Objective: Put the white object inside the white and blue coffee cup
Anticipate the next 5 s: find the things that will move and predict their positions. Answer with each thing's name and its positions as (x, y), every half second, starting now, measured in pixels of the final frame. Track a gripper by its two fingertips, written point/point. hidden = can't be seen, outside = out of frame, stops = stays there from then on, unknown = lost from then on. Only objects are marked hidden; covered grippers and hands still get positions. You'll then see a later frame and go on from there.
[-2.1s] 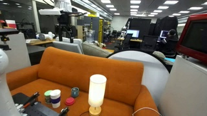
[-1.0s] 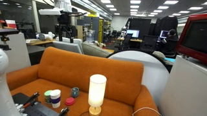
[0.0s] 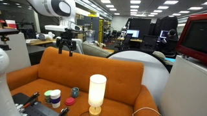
gripper: (71, 56)/(61, 54) (71, 59)/(60, 57) (70, 71)/(59, 68) (70, 70)/(59, 67) (71, 71)/(60, 70) (70, 79)/(59, 78) (70, 79)/(59, 77) (71, 85)/(61, 84) (73, 88)/(63, 86) (72, 89)/(62, 87) (73, 95)/(63, 94)

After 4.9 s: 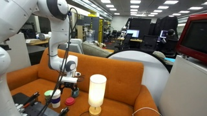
gripper: (73, 94)/(62, 93) (73, 95)/(63, 94) (72, 96)/(62, 95) (69, 102)/(59, 102) (69, 104)/(59, 104) (68, 104)/(58, 104) (69, 107)/(59, 106) (69, 111)/(59, 110) (69, 112)/(59, 111) (67, 113)/(61, 112) (66, 112)/(62, 112)

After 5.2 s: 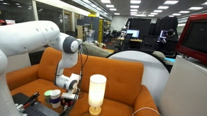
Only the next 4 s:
small white object: (66, 108) (67, 97) (64, 93) (60, 92) (56, 90) hidden hidden hidden hidden
gripper: (68, 109)/(64, 109) (69, 99)/(65, 98) (69, 89)/(65, 90) (61, 89)/(57, 90) (58, 90)/(54, 91) (60, 90)/(54, 91) (63, 88)/(53, 91) (70, 87)/(60, 88) (72, 85)/(63, 86)

